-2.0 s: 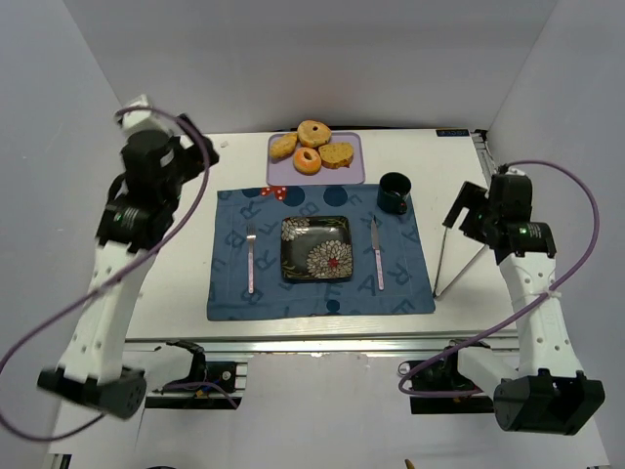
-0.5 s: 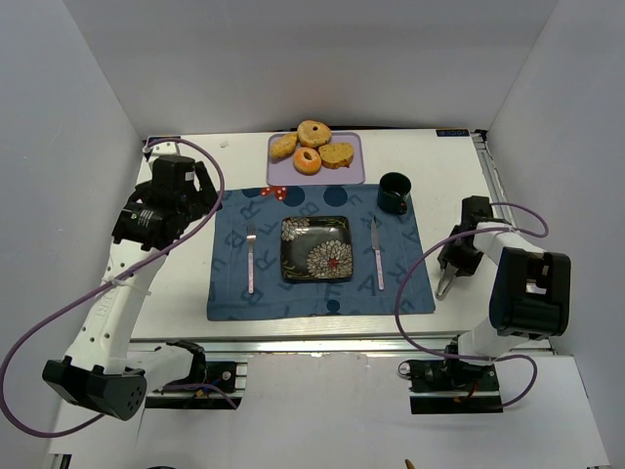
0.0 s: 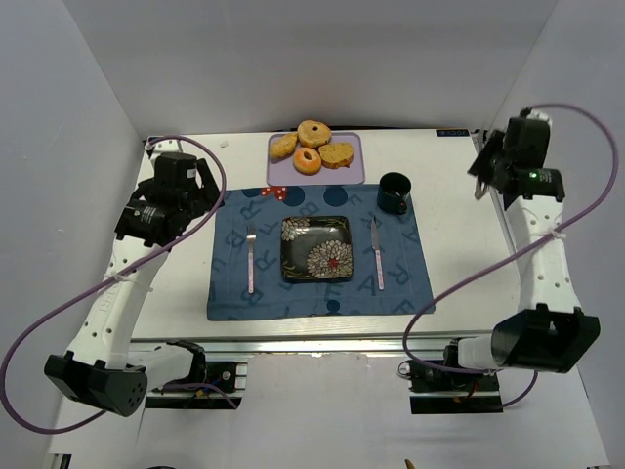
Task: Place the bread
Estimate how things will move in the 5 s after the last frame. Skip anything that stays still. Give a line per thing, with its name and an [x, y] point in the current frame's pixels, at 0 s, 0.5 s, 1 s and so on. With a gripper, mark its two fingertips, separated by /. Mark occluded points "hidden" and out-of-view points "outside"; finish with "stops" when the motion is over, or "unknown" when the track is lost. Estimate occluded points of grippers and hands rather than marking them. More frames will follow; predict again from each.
metal tongs: [485, 168] [371, 110] [357, 130] [357, 149] [361, 161] [360, 163] [363, 150] [358, 212] [354, 239] [350, 240] [350, 232]
bread slice: [336, 154] [336, 154] [336, 154] [336, 154] [336, 154] [337, 153] [335, 137] [314, 207] [304, 236] [301, 238] [301, 242]
robot's right gripper: [473, 166]/[488, 173] [366, 122]/[380, 124] [350, 143]/[362, 146] [354, 161]/[367, 163] [358, 168]/[370, 170] [358, 175]/[361, 176] [366, 144]/[370, 145] [362, 226]/[364, 227] [357, 253]/[360, 254] [353, 251]/[356, 251] [354, 247]/[368, 248]

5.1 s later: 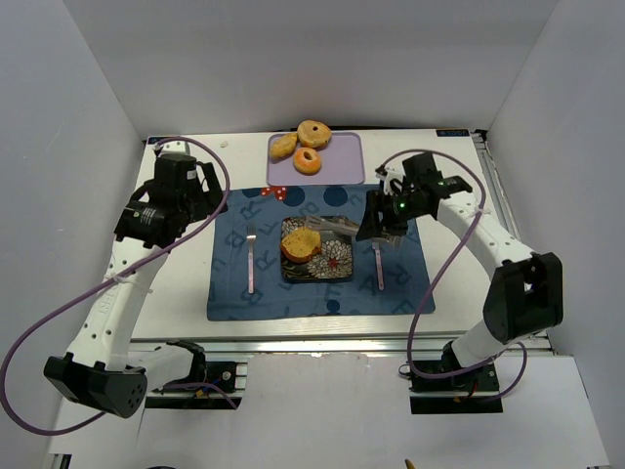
metal tongs: [350, 230] [344, 171] [326, 165] [319, 176] [329, 172] [334, 175] [334, 175] [334, 175] [335, 174] [335, 172] [334, 168]
small orange bagel: [307, 160] [307, 160] [307, 160] [303, 161] [268, 166] [251, 169] stops
robot's right gripper: [356, 238]/[372, 238] [345, 180]/[362, 180] [329, 170]/[347, 169] [319, 184]/[337, 180] [329, 176]/[332, 175] [328, 169]/[349, 167] [316, 179]/[344, 181] [321, 186]/[349, 189] [321, 189]/[348, 193] [325, 186]/[341, 189] [330, 185]/[340, 187]

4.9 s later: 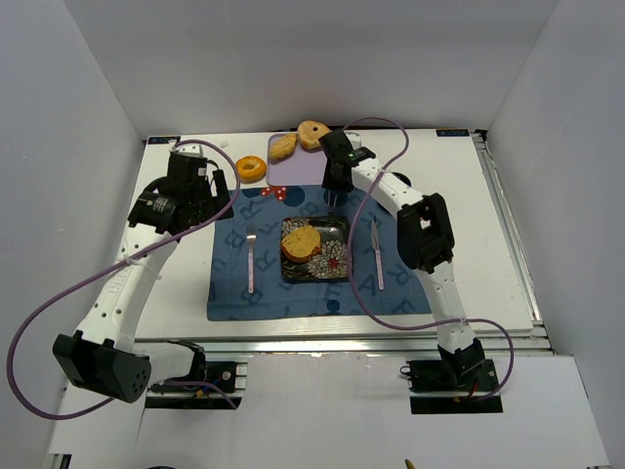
metal tongs: [334, 170] [334, 162] [337, 170] [342, 179] [348, 196] [379, 190] [455, 205] [471, 238] [465, 257] stops
robot's right gripper: [330, 187]/[340, 189] [328, 179]/[339, 181] [333, 173]/[344, 175] [344, 183]/[355, 186] [348, 199]/[357, 201] [382, 186]/[391, 190] [459, 211]/[468, 218] [464, 253]/[472, 259] [456, 270]/[468, 276] [455, 245]/[485, 262] unknown

